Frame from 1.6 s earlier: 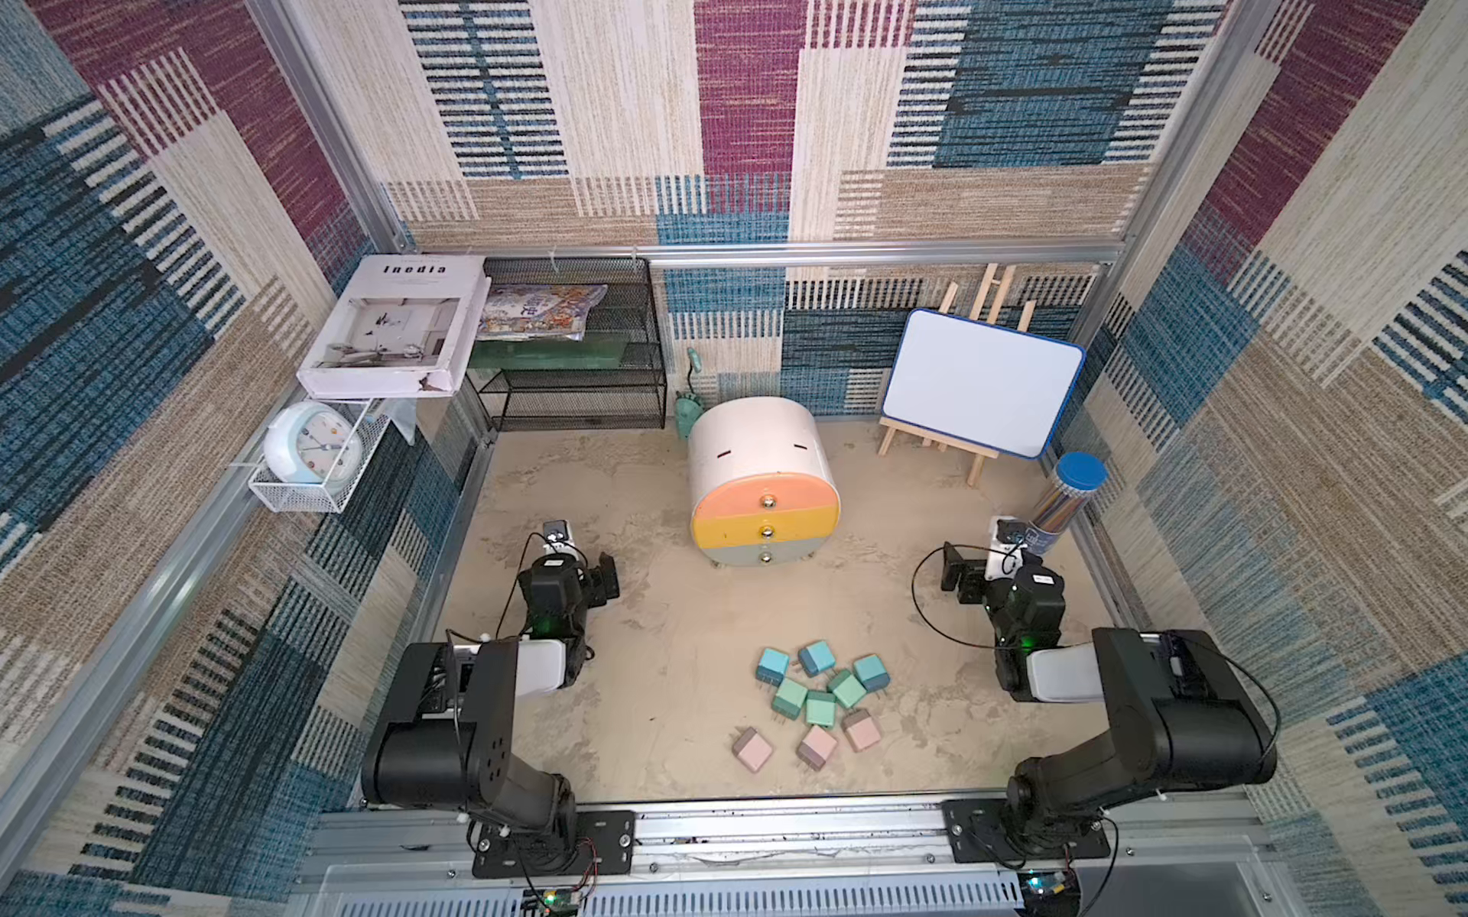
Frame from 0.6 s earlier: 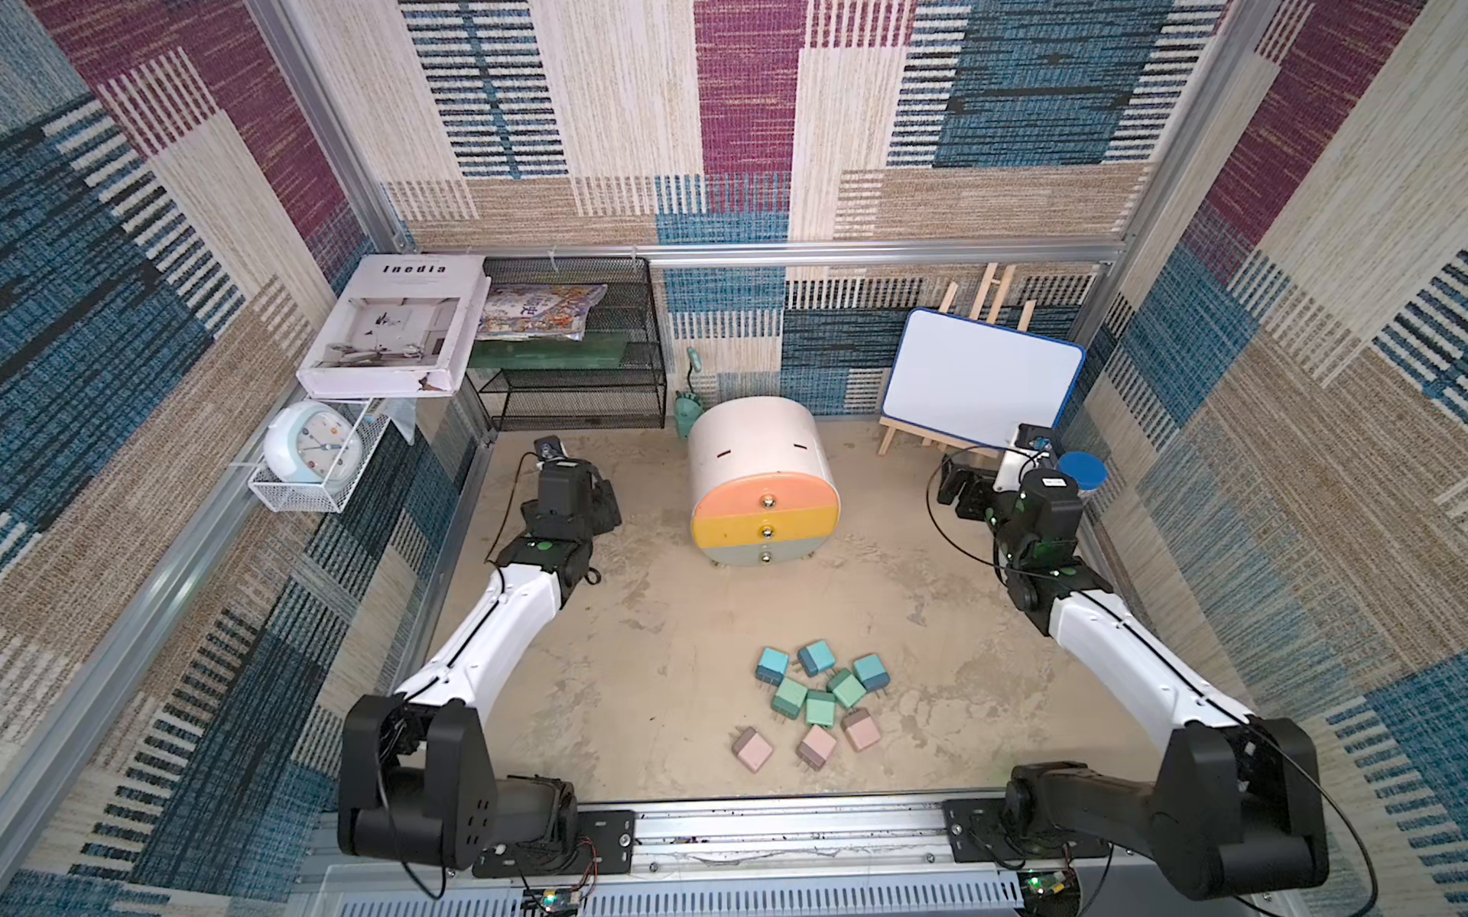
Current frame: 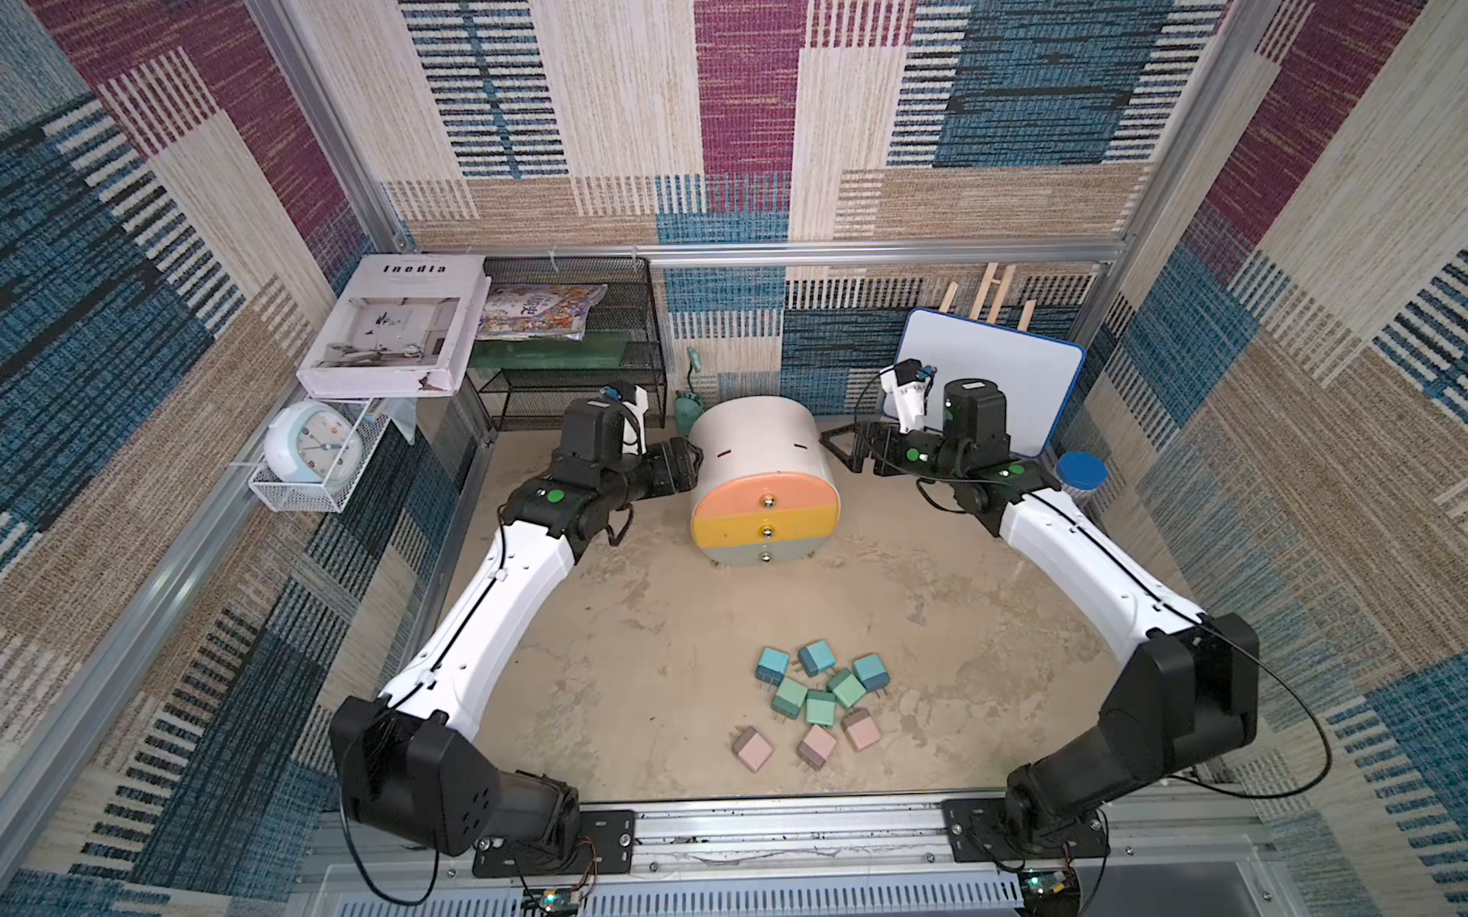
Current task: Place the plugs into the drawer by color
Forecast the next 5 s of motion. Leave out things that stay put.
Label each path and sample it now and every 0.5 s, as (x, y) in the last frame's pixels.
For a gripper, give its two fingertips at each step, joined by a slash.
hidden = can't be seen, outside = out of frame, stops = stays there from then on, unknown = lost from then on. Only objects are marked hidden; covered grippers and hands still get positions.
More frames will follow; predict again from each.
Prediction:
white rounded drawer cabinet: (764, 477) (762, 482) (760, 487) (757, 488) (755, 488) (751, 486) (734, 477) stops
left gripper: (700, 472)/(695, 449) (732, 483)/(724, 463) (764, 493)/(753, 476) (756, 455)/(743, 437) (740, 419)/(727, 398) (733, 442)/(724, 421) (719, 465)/(712, 447) (713, 464)/(707, 446) (712, 469)/(706, 453) stops
right gripper: (826, 447)/(821, 433) (808, 449)/(801, 435) (790, 451)/(782, 437) (810, 485)/(802, 470) (829, 515)/(823, 499) (810, 500)/(806, 486) (788, 494)/(783, 481) (797, 497)/(793, 486) (773, 487)/(771, 479) (779, 490)/(779, 483) (806, 521)/(808, 514)

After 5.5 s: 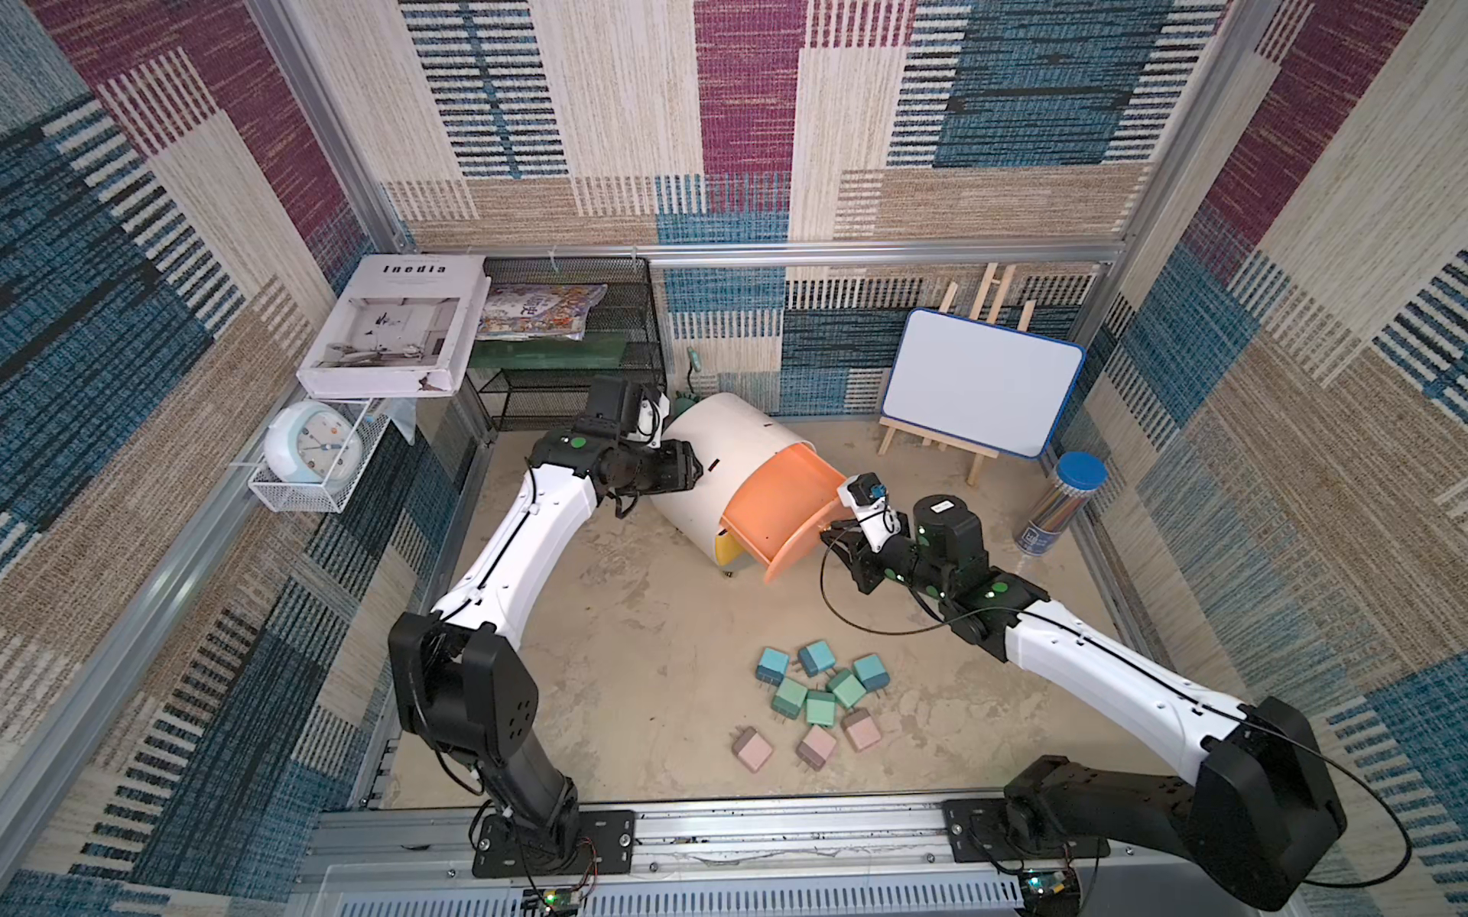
blue plug: (817, 658) (817, 658) (817, 658) (817, 658) (817, 658) (817, 658) (817, 658) (816, 657) (815, 656) (821, 632) (830, 596)
right gripper: (821, 536)/(823, 530) (812, 530)/(814, 523) (805, 534)/(807, 525) (814, 520)/(823, 511) (814, 479)/(826, 470) (846, 555)/(860, 546) (812, 638)/(833, 625) (801, 657)/(823, 645) (801, 656)/(822, 646) (807, 635)/(829, 624) (812, 547)/(834, 535)

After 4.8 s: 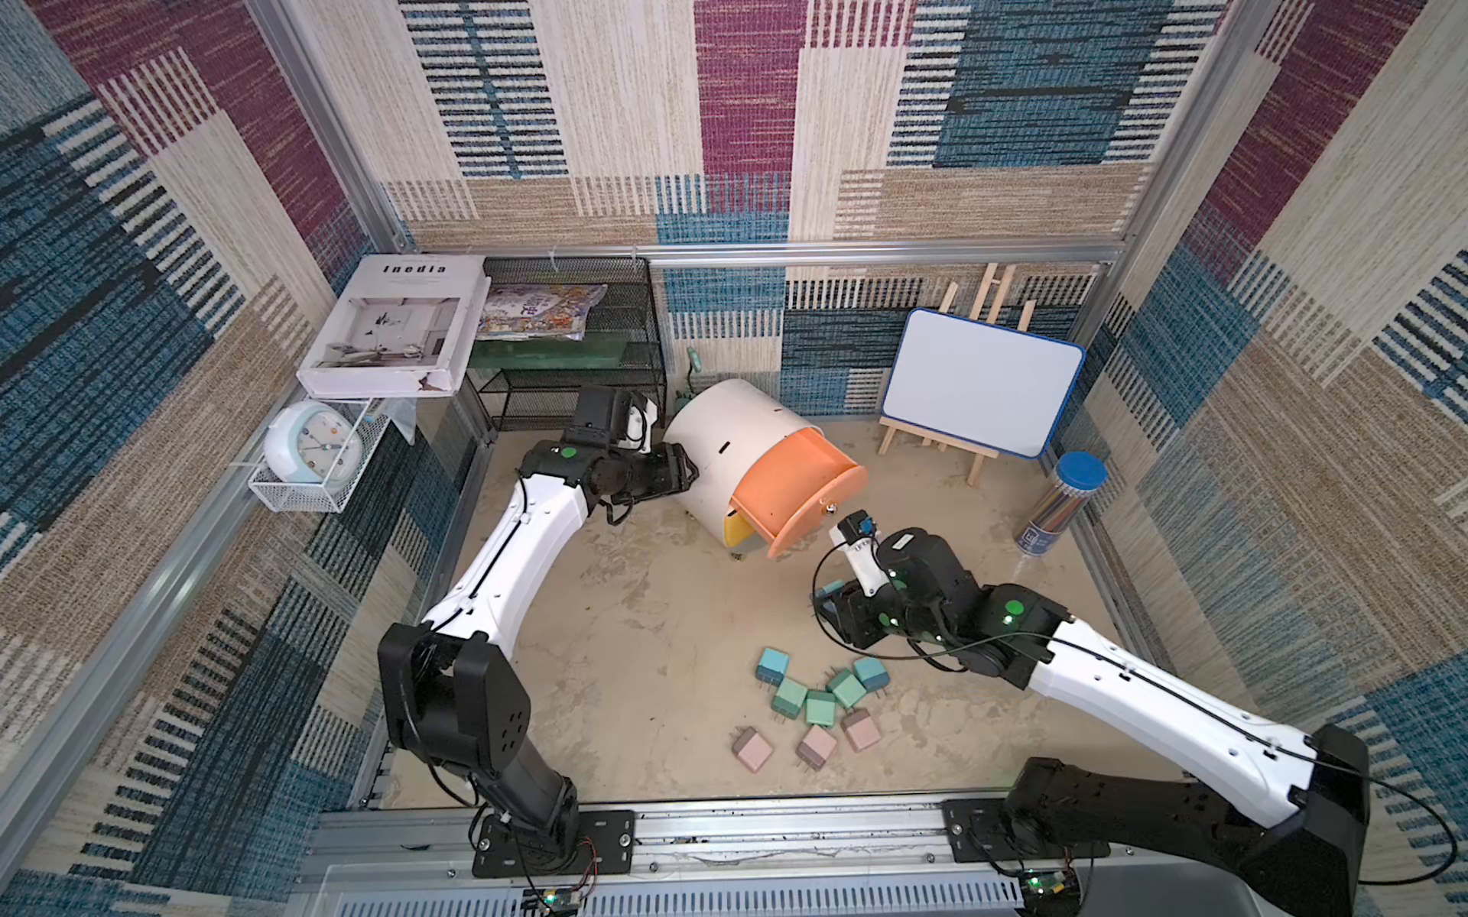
blue plug: (830, 596) hidden hidden hidden hidden (828, 470) (828, 470) (828, 470) (828, 470) (828, 470) hidden
blue plug: (773, 665) (773, 665) (773, 665) (773, 665) (773, 665) (773, 665) (773, 665) hidden hidden hidden (752, 539)
right gripper: (817, 605)/(840, 591) (805, 461)/(826, 449) (808, 462)/(829, 453) (804, 464)/(827, 453) (795, 465)/(820, 451) (777, 534)/(803, 518) (763, 626)/(788, 611) (759, 672)/(784, 658) (759, 672)/(782, 658) (757, 667)/(780, 653) (743, 552)/(766, 534)

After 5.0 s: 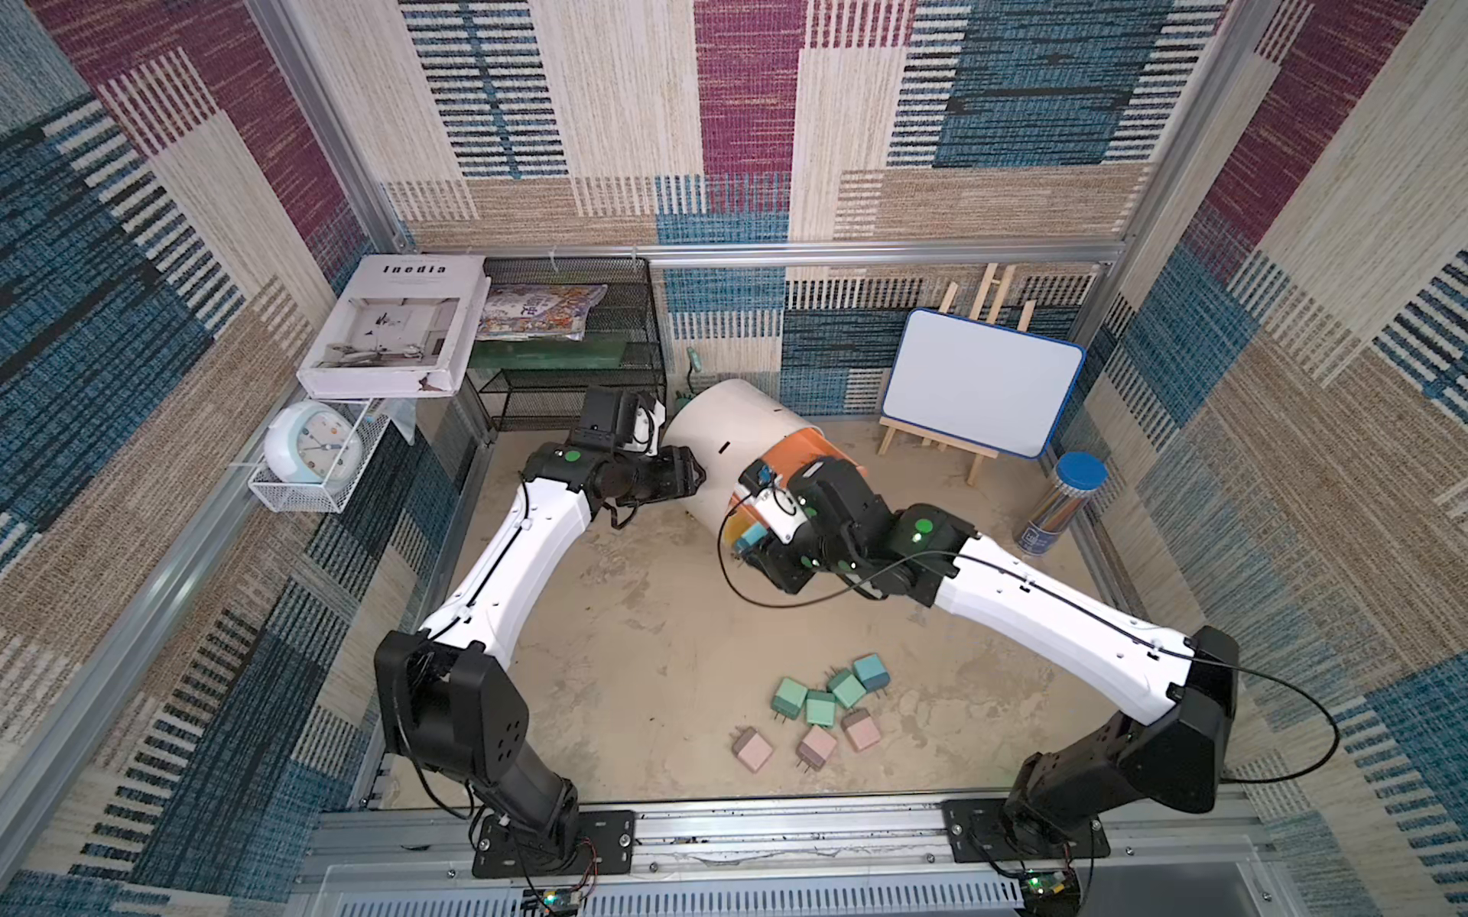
blue plug: (752, 539) hidden hidden hidden hidden hidden (775, 465) stops
right gripper: (743, 552)/(766, 534) (782, 454)/(803, 442) (774, 461)/(794, 450) (767, 465)/(787, 454) (763, 465)/(785, 453) (760, 463)/(786, 452) (773, 461)/(801, 447) (836, 585)/(860, 571) (852, 657)/(877, 646) stops

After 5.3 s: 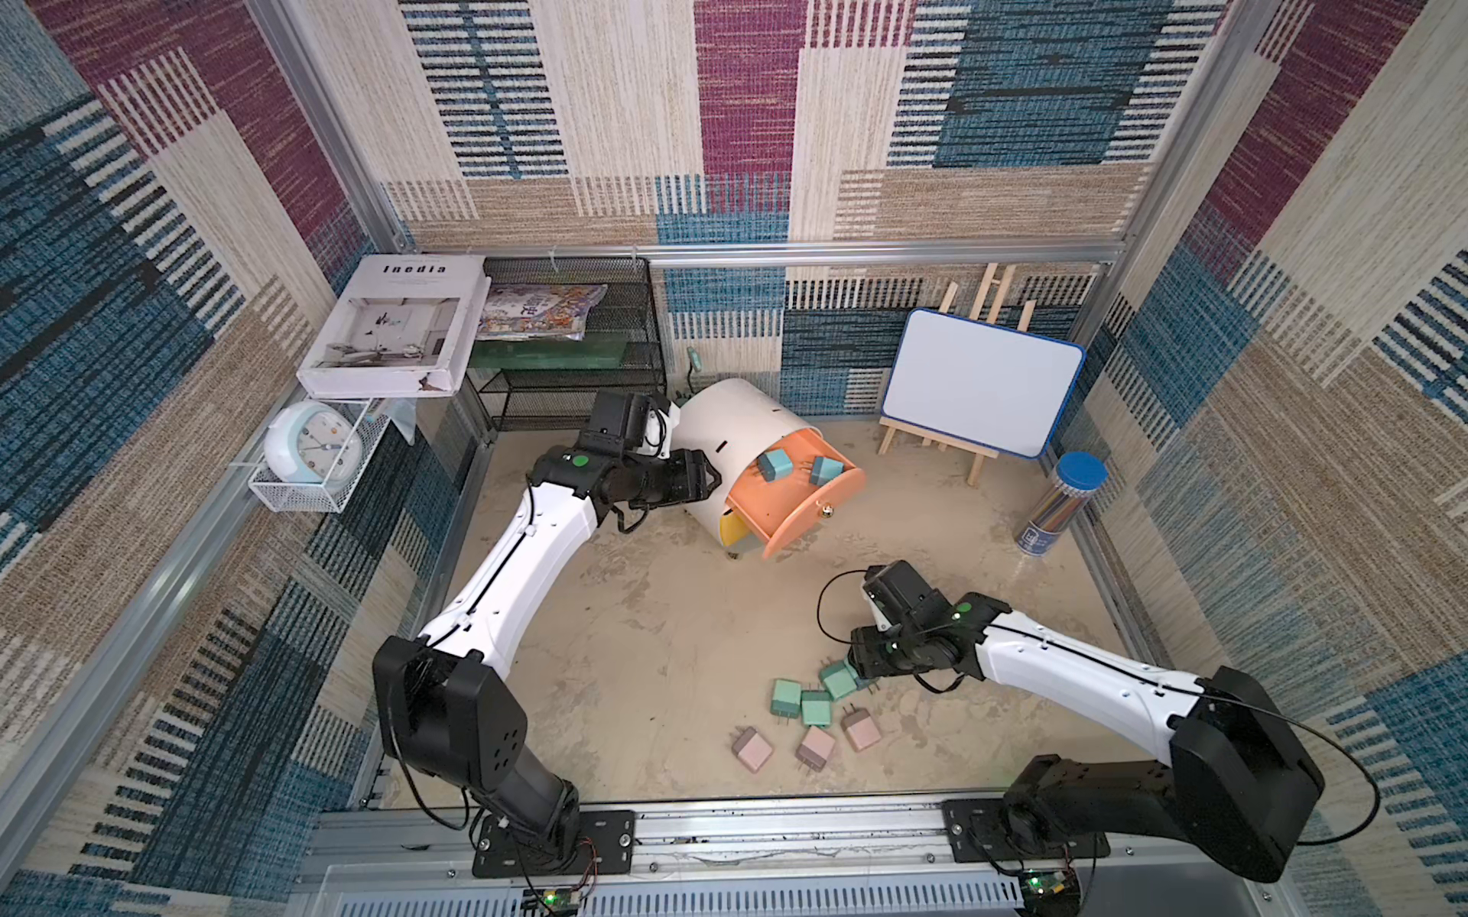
blue plug: (865, 665) (865, 667) (860, 667) (857, 634) (839, 514) (771, 463) (764, 485) (764, 495) (766, 495) (760, 489) (755, 484)
left gripper: (720, 481)/(713, 463) (720, 481)/(713, 463) (720, 481)/(713, 463) (720, 479)/(713, 460) (717, 470)/(710, 451) (711, 477)/(704, 459) (709, 476)/(702, 457) (707, 449)/(700, 431) (707, 419)/(700, 401) stops
right gripper: (851, 660)/(874, 649) (858, 674)/(872, 656) (851, 679)/(867, 658) (848, 643)/(865, 623) (830, 525)/(849, 507) (764, 473)/(782, 457) (752, 483)/(773, 469) (748, 475)/(773, 461) (794, 513)/(811, 503) (798, 523)/(809, 516) (780, 504)/(789, 497)

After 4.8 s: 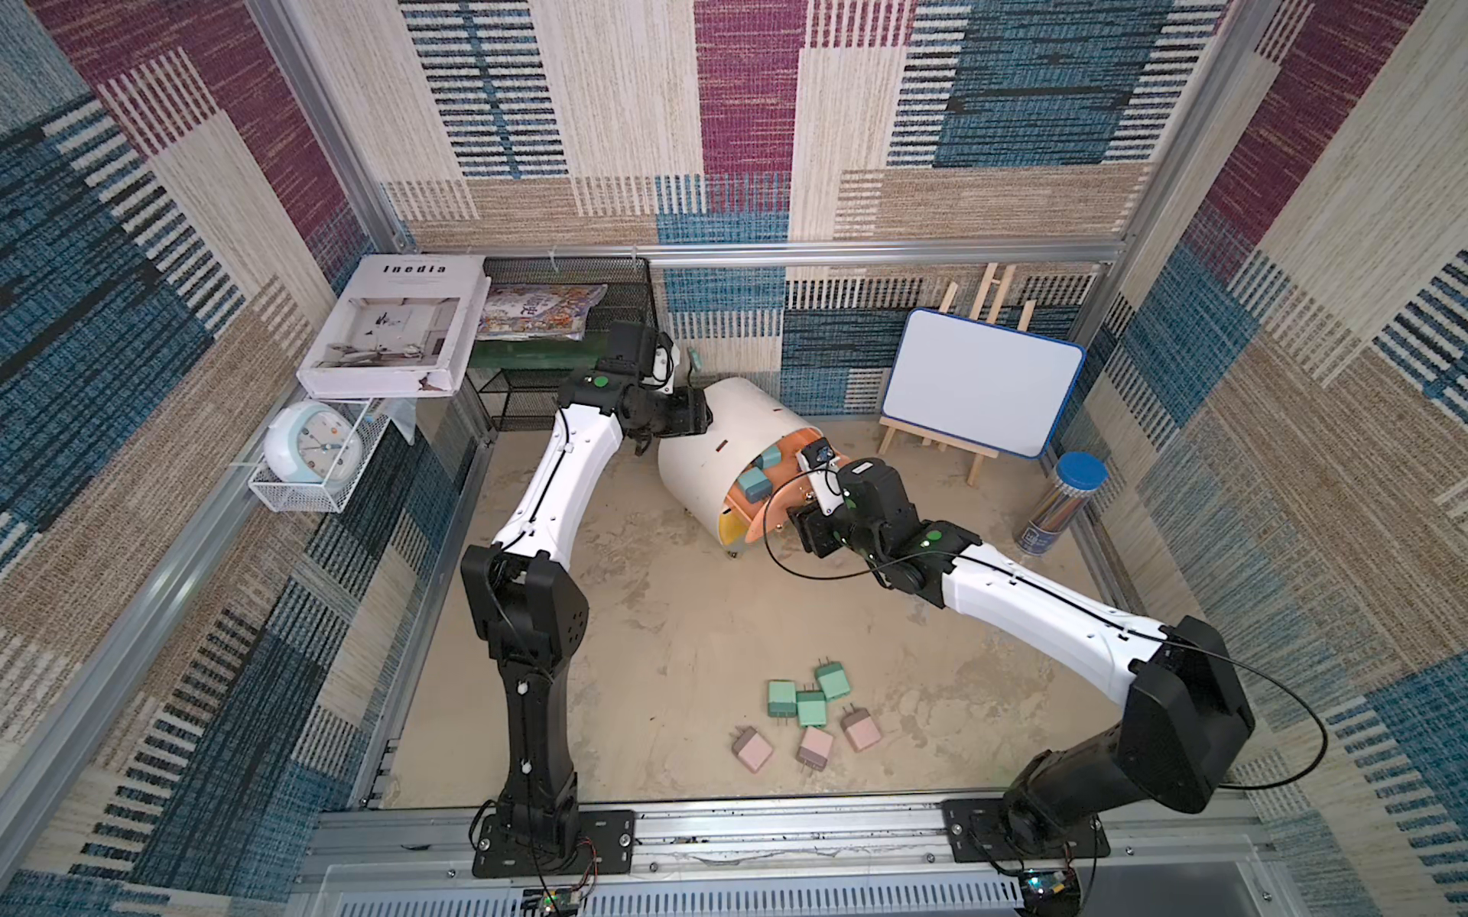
orange drawer: (782, 484) (762, 472) (757, 468) (766, 468) stops
left gripper: (713, 420)/(707, 401) (713, 422)/(707, 403) (713, 426)/(707, 408) (728, 445)/(721, 427) stops
right gripper: (789, 516)/(798, 509) (762, 481)/(771, 472) (759, 475)/(768, 468) (780, 506)/(784, 497) (778, 504)/(783, 496) (771, 504)/(775, 497) (771, 500)/(775, 494) (779, 508)/(781, 503) (791, 527)/(794, 521) (805, 548)/(807, 541) (803, 548)/(805, 541)

